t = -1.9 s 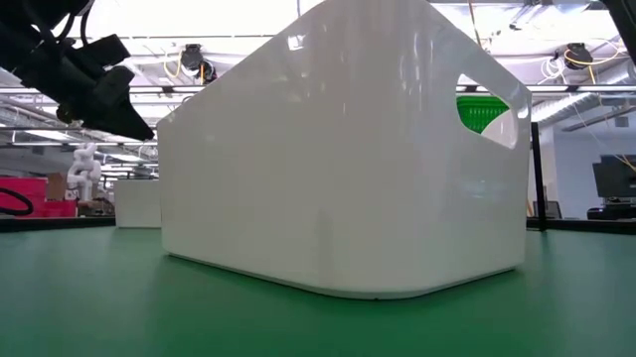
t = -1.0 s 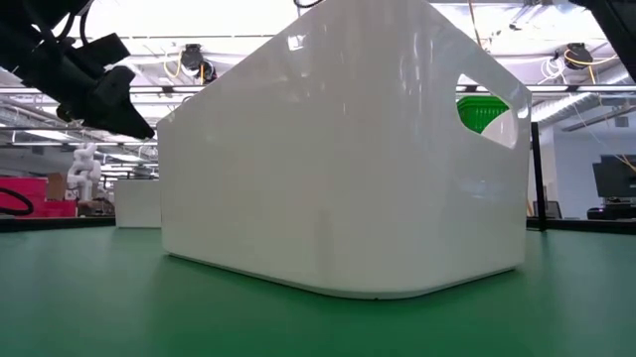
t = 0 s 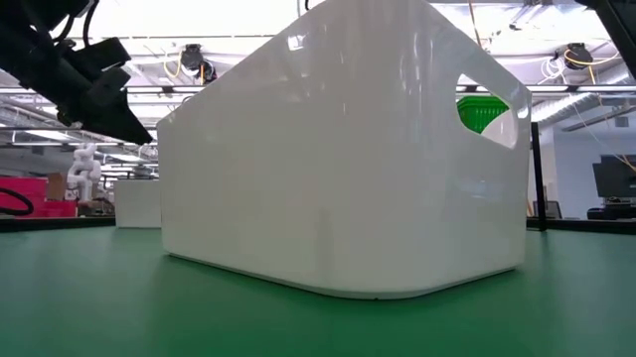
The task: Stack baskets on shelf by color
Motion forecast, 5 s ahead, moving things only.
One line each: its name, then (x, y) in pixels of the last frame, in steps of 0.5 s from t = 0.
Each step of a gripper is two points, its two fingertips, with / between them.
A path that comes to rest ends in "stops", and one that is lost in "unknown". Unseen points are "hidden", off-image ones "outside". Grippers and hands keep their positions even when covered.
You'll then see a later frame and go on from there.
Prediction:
robot's left gripper: (146, 142)/(152, 141) (143, 144)/(149, 143) (143, 144)/(149, 143) (143, 144)/(149, 143) (143, 144)/(149, 143) (142, 146)/(149, 144) (117, 180)/(120, 178) (86, 98)/(74, 82) outside outside outside
robot's right gripper: (400, 105)/(397, 107) (410, 141)/(409, 141) (406, 120)/(406, 121) (408, 133)/(407, 133) (395, 89)/(394, 89) (339, 27)/(335, 35) outside outside outside outside outside

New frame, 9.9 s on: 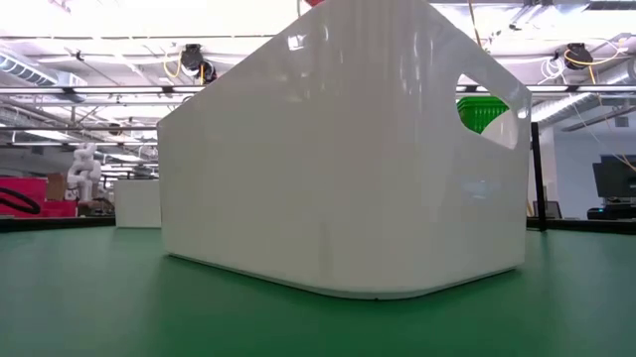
white plastic basket: (345, 159) (345, 159) (345, 159) (345, 159) (345, 159) (345, 159) (345, 159) (345, 159) (341, 131) (334, 85) (331, 56)
orange plastic basket: (320, 2) hidden hidden hidden hidden hidden hidden hidden hidden hidden (413, 117)
robot's left gripper: outside (145, 108)/(132, 105) (211, 138)/(205, 137) (217, 146)/(214, 146) (216, 147)/(214, 147) (216, 147)/(213, 148) (224, 123)/(223, 118) (204, 69)/(194, 54) (203, 77)/(194, 66) (210, 86)/(204, 79) (231, 106)/(233, 105)
robot's right gripper: outside (381, 65)/(381, 65) (406, 84)/(406, 84) (418, 101)/(418, 101) (431, 98)/(430, 98) (423, 64)/(424, 66) outside outside/(432, 4) (513, 119)/(474, 129) outside (345, 58)/(345, 58)

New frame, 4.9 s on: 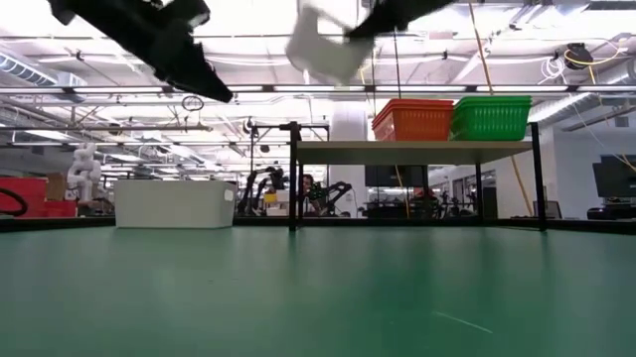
white plastic basket: (329, 48) (338, 90) (343, 116) (341, 116) stops
robot's left gripper: (231, 100)/(232, 98) (226, 120)/(229, 121) (222, 124)/(226, 126) (222, 124)/(226, 126) (223, 126)/(226, 126) (226, 126)/(230, 121) (217, 139)/(220, 134) (216, 139)/(220, 135) (219, 136)/(222, 133) (212, 143)/(216, 140) (213, 142)/(217, 139)
robot's right gripper: (344, 29)/(344, 29) (343, 95)/(343, 95) (353, 108)/(353, 108) (348, 97)/(347, 99) outside outside outside outside (421, 161)/(425, 169) outside/(432, 12) (574, 53)/(519, 86)

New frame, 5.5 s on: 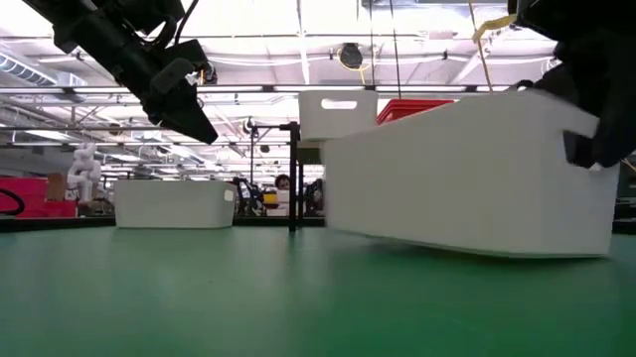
white plastic basket: (472, 176) (339, 21) (325, 14) (337, 56) (340, 62) (342, 73) (343, 84) (343, 91) (341, 100) stops
robot's left gripper: (214, 142)/(217, 139) (214, 141)/(218, 138) (214, 141)/(218, 139) (216, 139)/(220, 136) (216, 139)/(220, 136) (216, 139)/(220, 136) (216, 139)/(220, 136) (206, 150)/(209, 149) (184, 196)/(187, 201) (186, 180)/(187, 183) (166, 167)/(179, 167)
robot's right gripper: (584, 166)/(566, 171) outside outside (345, 54)/(345, 54) (347, 57)/(347, 57) (351, 67)/(351, 67) (349, 74)/(349, 74) (346, 14)/(349, 17) outside outside outside

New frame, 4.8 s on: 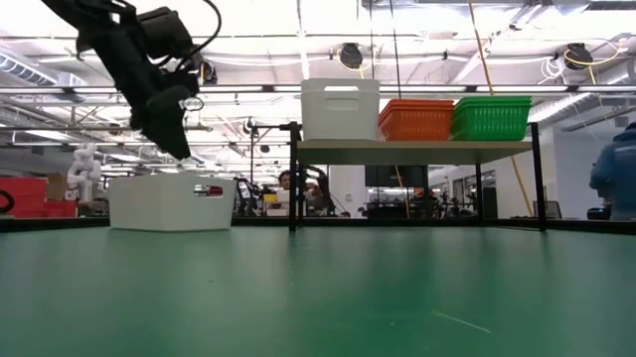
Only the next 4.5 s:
white plastic basket: (172, 202) (172, 202) (175, 200) (185, 190) (229, 151) (245, 171) (238, 151) (276, 174) (298, 188) hidden
robot's left gripper: (184, 159)/(189, 158) (144, 159)/(163, 166) (145, 195)/(154, 198) (168, 192)/(168, 192) (213, 178)/(213, 178) (220, 202)/(221, 201) (226, 195)/(226, 195) (235, 186)/(238, 182) (220, 110)/(221, 97) (195, 99)/(199, 89)
robot's right gripper: outside outside outside outside/(349, 1) (275, 10)/(266, 26) (256, 130)/(246, 137) (266, 40)/(256, 56) (286, 176)/(274, 183) (322, 142)/(322, 143) outside

